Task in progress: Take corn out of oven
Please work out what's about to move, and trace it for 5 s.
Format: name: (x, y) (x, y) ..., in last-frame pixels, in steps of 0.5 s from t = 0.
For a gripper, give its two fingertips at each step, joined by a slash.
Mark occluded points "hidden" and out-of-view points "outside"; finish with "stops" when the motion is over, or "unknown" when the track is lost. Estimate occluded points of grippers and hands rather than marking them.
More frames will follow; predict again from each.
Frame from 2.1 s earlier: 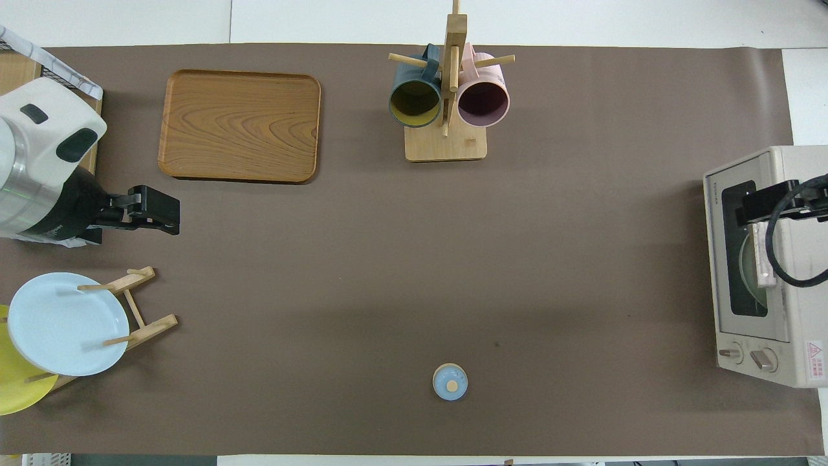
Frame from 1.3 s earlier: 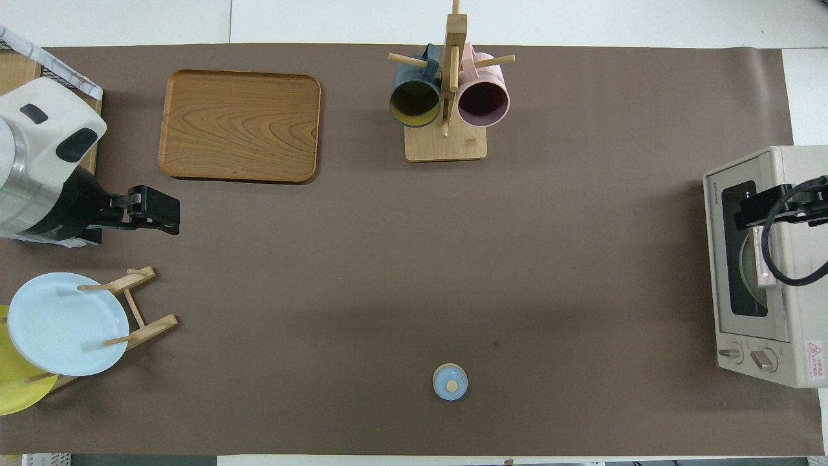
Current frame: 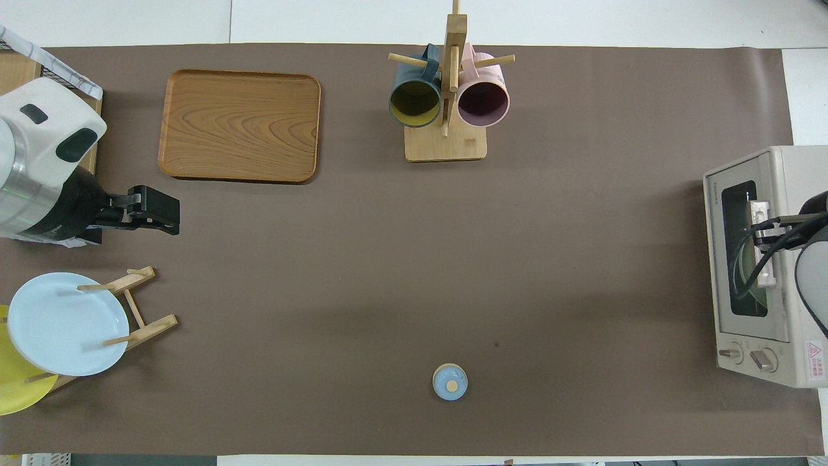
toaster oven door: (747, 246) (747, 246) (747, 246) (747, 246) (720, 247) (694, 250) (683, 251) (672, 252) stops
robot's right gripper: (767, 246)/(766, 246) (767, 249)/(766, 249) (761, 251)/(761, 251) (760, 251)/(759, 251) (717, 251)/(716, 251) (659, 245)/(658, 245) (630, 245)/(630, 245) (620, 246)/(620, 246) (615, 243)/(615, 243) (609, 239)/(601, 239) (668, 250)/(642, 252)

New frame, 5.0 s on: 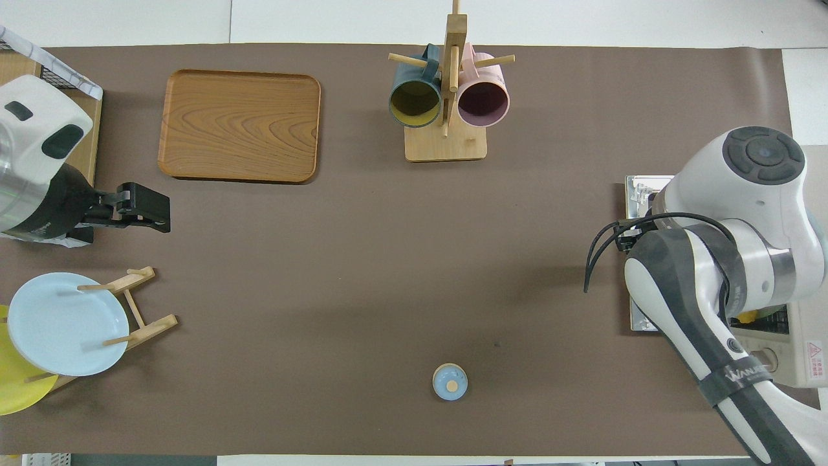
light green plate: (756, 267) hidden hidden hidden hidden (558, 238) (479, 264) (457, 274) stops
yellow corn cob: (745, 274) (745, 274) hidden hidden hidden (572, 238) (487, 268) (467, 277) (451, 278) stops
robot's left gripper: (159, 220)/(85, 231) (159, 220)/(85, 231) (159, 216)/(86, 228) (159, 216)/(86, 228) (159, 216)/(86, 227) (159, 214)/(86, 225) (151, 209)/(78, 221) (150, 206)/(77, 219) (151, 199)/(78, 212) (187, 201)/(118, 210) (289, 215)/(228, 217)
robot's right gripper: (667, 249)/(640, 251) (696, 258)/(669, 259) (699, 261)/(674, 262) (687, 264)/(686, 264) (622, 246)/(621, 246) (499, 248)/(499, 248) (424, 268)/(423, 268) (406, 267)/(400, 267) (452, 239)/(435, 240) (538, 243)/(537, 243) (592, 260)/(591, 260)

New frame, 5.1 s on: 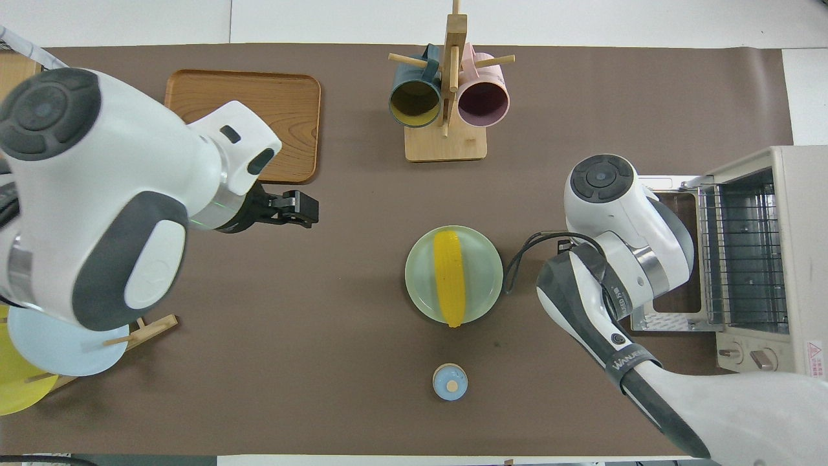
toaster oven door: (671, 252) (671, 252) (671, 252) (699, 250) (734, 246) (747, 246) stops
yellow corn cob: (448, 277) (445, 277) (448, 277) (450, 277) (452, 277) (451, 278) (435, 258) (289, 149) (253, 116) stops
robot's left gripper: (317, 215)/(257, 218) (422, 232)/(368, 234) (459, 244)/(412, 247) (458, 240)/(412, 245) (461, 248)/(416, 254) (455, 251)/(430, 256) (394, 177)/(366, 185) (268, 100)/(240, 105) (253, 82)/(228, 86) (255, 84)/(230, 86) (261, 84)/(216, 87)
robot's right gripper: (596, 262)/(596, 262) (616, 263)/(616, 263) (623, 262)/(623, 262) (650, 258)/(650, 258) (740, 255)/(740, 255) (764, 255)/(764, 255) (777, 260)/(776, 261) (815, 245)/(787, 248) outside/(758, 240) (809, 244)/(736, 249) (814, 239)/(740, 242)

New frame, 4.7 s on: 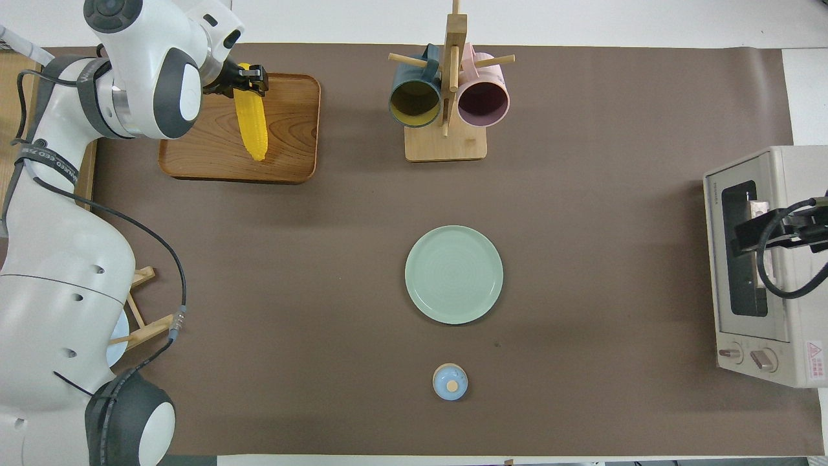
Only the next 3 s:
robot's left gripper: (258, 85)/(227, 87) (250, 82)/(202, 85) (199, 110)/(138, 116) (155, 166)/(84, 176) (163, 229)/(91, 238) stops
robot's right gripper: (812, 243)/(739, 247) (825, 246)/(751, 247) (821, 251)/(748, 252) outside/(755, 245) (825, 237)/(750, 238) outside/(756, 224) (822, 220)/(750, 219)

